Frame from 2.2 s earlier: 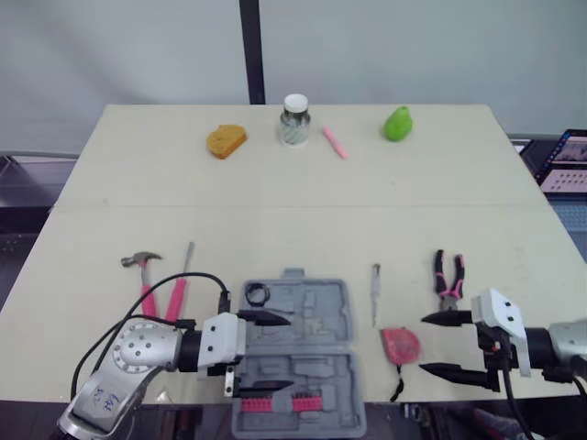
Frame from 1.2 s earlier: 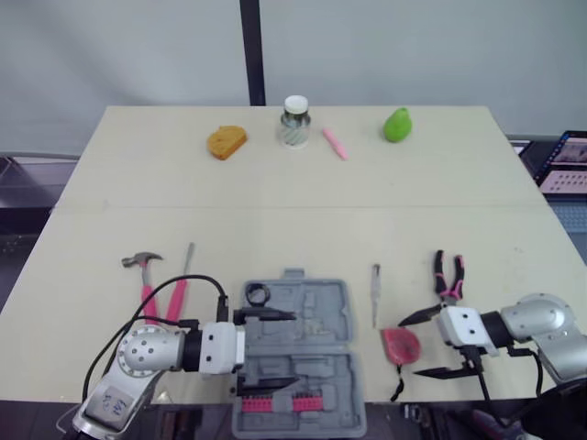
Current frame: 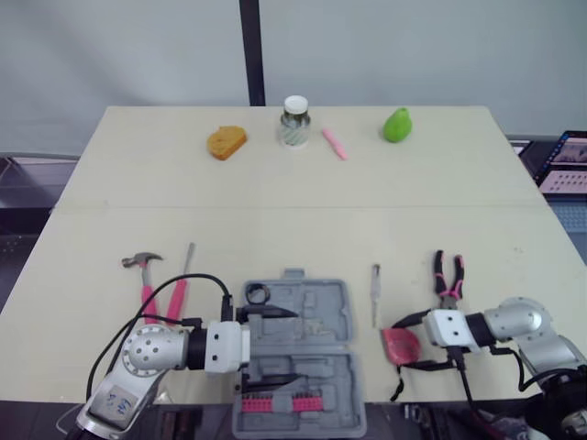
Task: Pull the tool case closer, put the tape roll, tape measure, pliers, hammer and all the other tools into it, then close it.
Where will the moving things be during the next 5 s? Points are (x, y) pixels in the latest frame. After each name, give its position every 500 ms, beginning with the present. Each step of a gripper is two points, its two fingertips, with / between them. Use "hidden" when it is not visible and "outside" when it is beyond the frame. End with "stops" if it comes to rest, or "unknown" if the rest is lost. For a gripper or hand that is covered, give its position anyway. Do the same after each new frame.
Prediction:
pink tape measure: (401, 346) (402, 340) (374, 318) (344, 296) (338, 294) (331, 296) (327, 297) (324, 297) stops
left gripper: (299, 315)/(303, 375) (294, 313)/(297, 370) (279, 308)/(292, 360) (266, 302)/(290, 351) (270, 302)/(293, 349) (267, 299)/(291, 345) (262, 296)/(288, 340) (262, 294)/(288, 338) stops
right gripper: (391, 327)/(401, 365) (393, 321)/(402, 359) (366, 299)/(373, 335) (338, 278)/(344, 313) (331, 276)/(337, 309) (325, 279)/(331, 312) (322, 280)/(328, 313) (319, 280)/(325, 313) (318, 279)/(323, 311) (316, 278)/(322, 311) (311, 267)/(321, 313)

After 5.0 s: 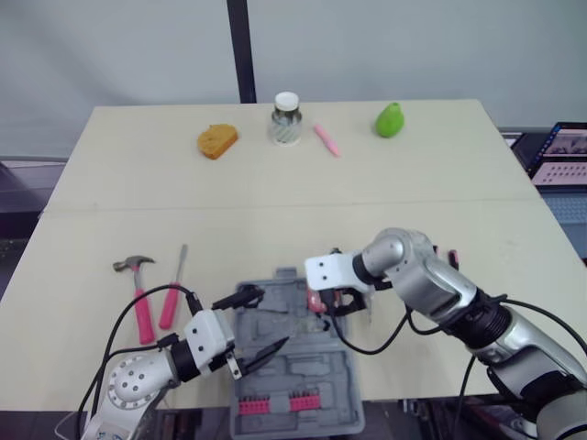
left gripper: (265, 291)/(290, 336) (264, 292)/(289, 338) (265, 292)/(289, 338) (265, 292)/(289, 337) (266, 291)/(289, 336) (266, 291)/(289, 336) (266, 291)/(289, 336) (265, 289)/(289, 333) (230, 285)/(258, 323) (97, 280)/(138, 299) (49, 299)/(94, 312)
right gripper: (311, 267)/(321, 313) (303, 256)/(307, 302) (307, 266)/(311, 303) (311, 275)/(314, 303) (316, 285)/(317, 303) (316, 286)/(317, 304) (314, 287)/(316, 305) (313, 290)/(315, 307) (341, 292)/(339, 312) (463, 278)/(445, 302) (517, 290)/(488, 303)

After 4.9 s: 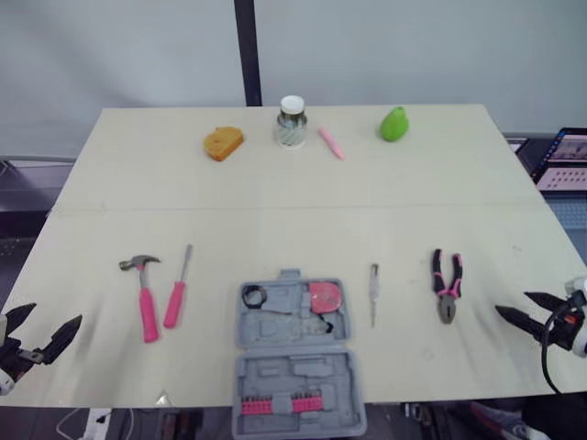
black and pink pliers: (446, 284) (446, 284) (446, 284) (445, 284) (443, 283) (439, 281) (438, 280) (412, 268) (353, 267) (303, 306) (277, 327)
left gripper: (37, 303)/(83, 315) (100, 280)/(138, 300) (162, 257)/(194, 285) (259, 261)/(277, 305) (319, 264)/(329, 317) (323, 265)/(334, 318) (328, 266)/(339, 317) (299, 270)/(313, 320) (241, 290)/(260, 338) (210, 319)/(232, 367) (195, 329)/(219, 377)
right gripper: (523, 292)/(495, 306) (493, 283)/(460, 293) (462, 273)/(426, 280) (454, 285)/(422, 289) (448, 293)/(422, 295) (444, 293)/(428, 296) (443, 293)/(432, 297) (425, 279)/(416, 286) (377, 270)/(371, 282) (328, 300)/(326, 312) (302, 318)/(302, 330)

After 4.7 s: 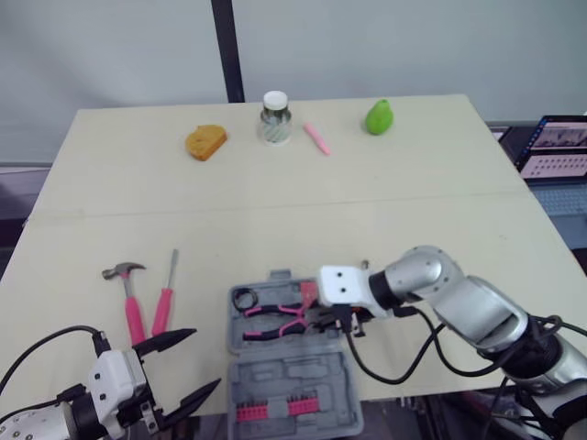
black and pink pliers: (283, 322) (272, 330) stops
left gripper: (197, 330)/(221, 379) (194, 328)/(218, 377) (193, 327)/(218, 376) (192, 327)/(218, 375) (192, 326)/(218, 374) (193, 326)/(219, 373) (193, 326)/(219, 373) (192, 326)/(219, 374) (192, 326)/(218, 373) (194, 324)/(220, 370) (141, 307)/(174, 338)
right gripper: (308, 312)/(307, 324) (297, 322)/(298, 334) (295, 320)/(296, 334) (293, 319)/(295, 334) (282, 300)/(284, 334) (266, 303)/(267, 326) (258, 323)/(260, 327) (256, 330)/(257, 335) (255, 335)/(256, 341) (254, 336)/(255, 342) (339, 288)/(331, 309)

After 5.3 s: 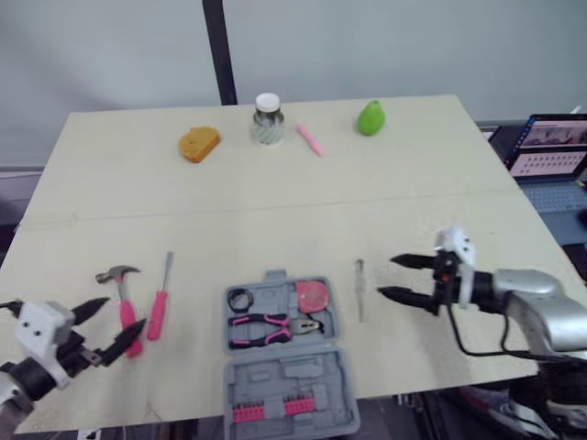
pink tape measure: (312, 296) (312, 296) (312, 296) (312, 296) (313, 296) (317, 295) (318, 289) (319, 275) (319, 266) (319, 262) (319, 260)
black and pink pliers: (271, 329) (271, 329) (271, 329) (271, 329) (271, 329) (275, 328) (276, 318) (278, 301) (279, 291) (279, 287) (280, 285)
gray tool case: (288, 357) (288, 357) (288, 357) (288, 357) (289, 357) (292, 356) (290, 349) (290, 330) (291, 318) (292, 315) (292, 313)
left gripper: (109, 297)/(147, 319) (43, 315)/(87, 326) (93, 316)/(121, 324) (197, 334)/(198, 337) (224, 365)/(225, 368) (234, 356)/(234, 359) (240, 341)/(240, 343) (242, 320)/(242, 322) (244, 309)/(244, 311) (245, 306)/(245, 309) (246, 304)/(246, 306)
right gripper: (390, 259)/(376, 290) (456, 275)/(436, 294) (423, 285)/(410, 298) (360, 314)/(360, 317) (342, 333)/(342, 335) (339, 340)/(339, 342) (335, 334)/(335, 337) (334, 317)/(334, 320) (334, 306)/(334, 309) (334, 302)/(334, 305) (334, 300)/(334, 303)

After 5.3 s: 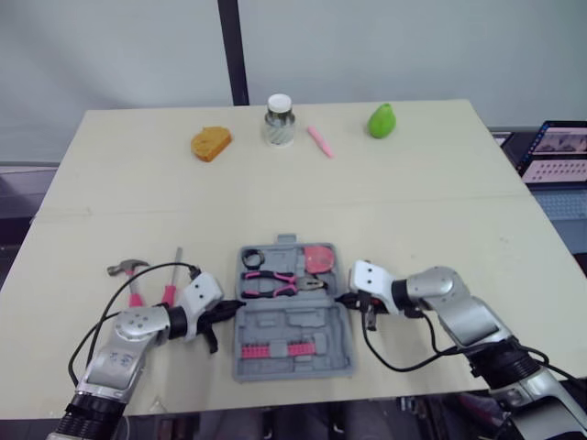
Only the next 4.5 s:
left gripper: (247, 302)/(247, 305) (247, 302)/(247, 305) (247, 302)/(247, 305) (230, 308)/(230, 310) (113, 307)/(146, 320) (46, 314)/(90, 324) (54, 297)/(97, 309) (90, 273)/(130, 291) (127, 265)/(162, 287) (162, 262)/(193, 288)
right gripper: (334, 299)/(334, 302) (335, 300)/(335, 302) (335, 300)/(335, 302) (352, 295)/(352, 298) (445, 269)/(428, 285) (477, 266)/(452, 281) (468, 257)/(439, 271) (448, 244)/(418, 259) (437, 244)/(407, 259) (436, 251)/(405, 266)

